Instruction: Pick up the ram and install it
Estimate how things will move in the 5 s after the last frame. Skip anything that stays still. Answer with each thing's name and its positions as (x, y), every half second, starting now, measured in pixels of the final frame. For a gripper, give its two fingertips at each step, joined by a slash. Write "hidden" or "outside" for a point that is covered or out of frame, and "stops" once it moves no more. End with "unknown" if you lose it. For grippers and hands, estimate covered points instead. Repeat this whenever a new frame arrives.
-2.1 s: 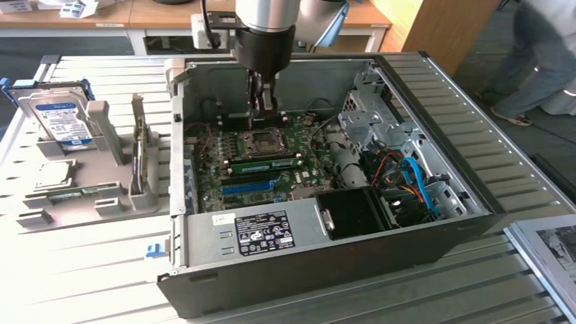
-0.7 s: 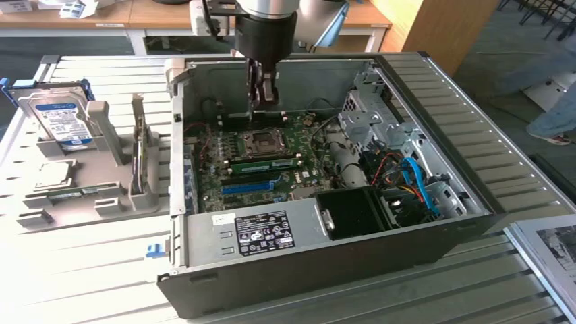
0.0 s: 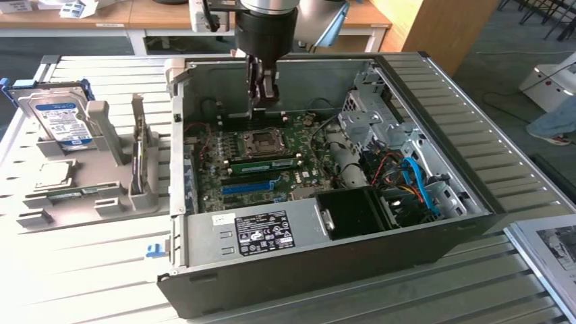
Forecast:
black robot gripper: (257, 118)/(257, 116) (259, 118)/(259, 116) (261, 118)/(261, 116) (265, 118)/(265, 116) (270, 119)/(270, 117) (274, 119)/(274, 117) (279, 118)/(279, 116) stops

